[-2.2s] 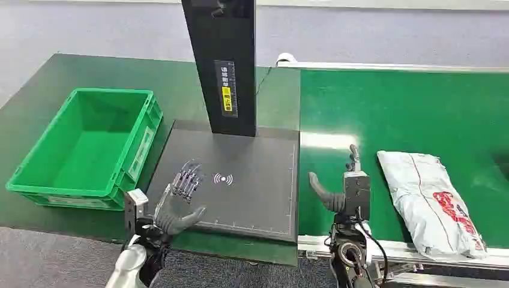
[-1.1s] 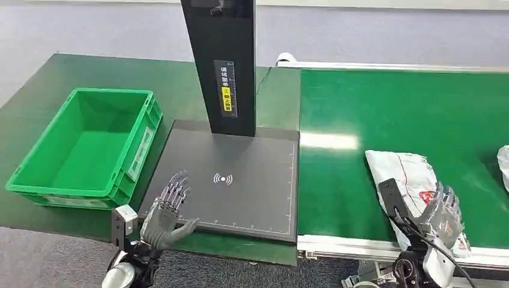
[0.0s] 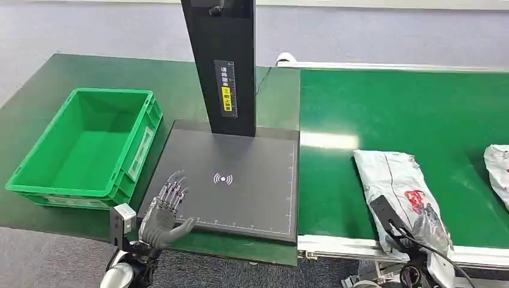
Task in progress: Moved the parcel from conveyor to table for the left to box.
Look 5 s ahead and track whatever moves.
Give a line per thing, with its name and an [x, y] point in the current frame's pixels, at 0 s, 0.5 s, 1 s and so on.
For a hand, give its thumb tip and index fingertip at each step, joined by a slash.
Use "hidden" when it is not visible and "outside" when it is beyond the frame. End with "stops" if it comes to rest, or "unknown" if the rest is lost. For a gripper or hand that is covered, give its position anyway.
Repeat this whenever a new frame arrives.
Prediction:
small white parcel with red print: [400, 203] [395, 203] [391, 203] [383, 203] [376, 203] [371, 206] [367, 209] [363, 210] [361, 211] [362, 215] [369, 223]
large white parcel with red and black print: [505, 181] [503, 184] [503, 187] [500, 190] [499, 193] [497, 195] [496, 197] [494, 198] [491, 198] [489, 200] [487, 203]
left robot hand: [194, 219]/[183, 171] [191, 217]/[181, 168] [195, 217]/[185, 169] [199, 222]/[190, 174] [205, 227]/[198, 177] [209, 229]/[203, 181] [210, 233]/[205, 185] [207, 237]/[203, 188] [204, 242]/[200, 191] stops
right robot hand: [394, 224]/[427, 204] [361, 220]/[367, 197] [371, 223]/[397, 197] [385, 226]/[416, 203] [370, 228]/[391, 203] [357, 229]/[369, 205] [349, 220]/[362, 199] [333, 203]/[349, 169] [334, 212]/[350, 176] [341, 221]/[352, 192] [351, 228]/[362, 208]

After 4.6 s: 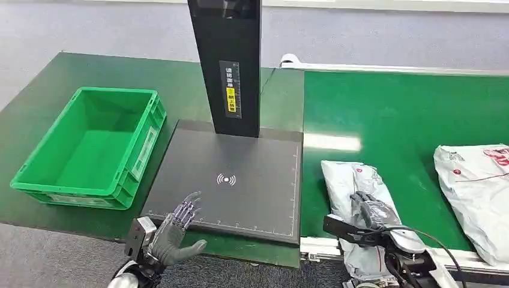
small white parcel with red print: [363, 216] [371, 225] [355, 181] [319, 148] [244, 163] [224, 177] [222, 182] [221, 182] [222, 180] [219, 175] [216, 173]
large white parcel with red and black print: [489, 201] [486, 203] [482, 202] [478, 201] [474, 201] [469, 200] [463, 200] [458, 200] [452, 200] [446, 200] [441, 199]
left robot hand: [205, 242]/[200, 193] [205, 241]/[200, 192] [198, 235]/[188, 186] [187, 225]/[171, 175] [167, 211]/[140, 162] [157, 208]/[126, 161] [167, 208]/[141, 159] [206, 197]/[191, 143] [234, 193]/[234, 144] [234, 193]/[241, 154] [229, 190]/[233, 156]
right robot hand: [342, 223]/[352, 195] [353, 230]/[364, 211] [341, 192]/[349, 169] [311, 164]/[314, 139] [246, 174]/[240, 152] [222, 183]/[211, 147] [234, 171]/[243, 116] [268, 172]/[296, 119] [284, 177]/[317, 132] [290, 174]/[325, 132] [298, 178]/[335, 135]

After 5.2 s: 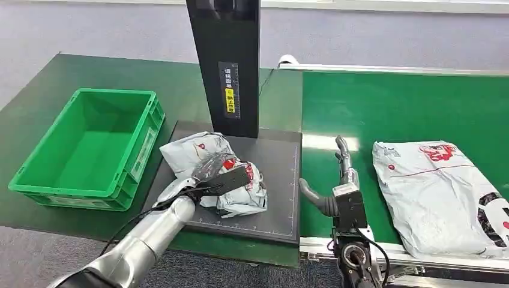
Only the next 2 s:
small white parcel with red print: [215, 173] [156, 128] [84, 94] [104, 116] [106, 126]
large white parcel with red and black print: [439, 199] [434, 198] [429, 197] [425, 197] [421, 197]
left robot hand: [228, 189]/[230, 156] [182, 135]/[167, 107] [115, 85]/[94, 69] [115, 101]/[89, 83] [101, 74]/[72, 28]
right robot hand: [301, 181]/[339, 137] [310, 184]/[352, 142] [313, 187]/[354, 146] [305, 179]/[344, 137] [308, 185]/[350, 142]

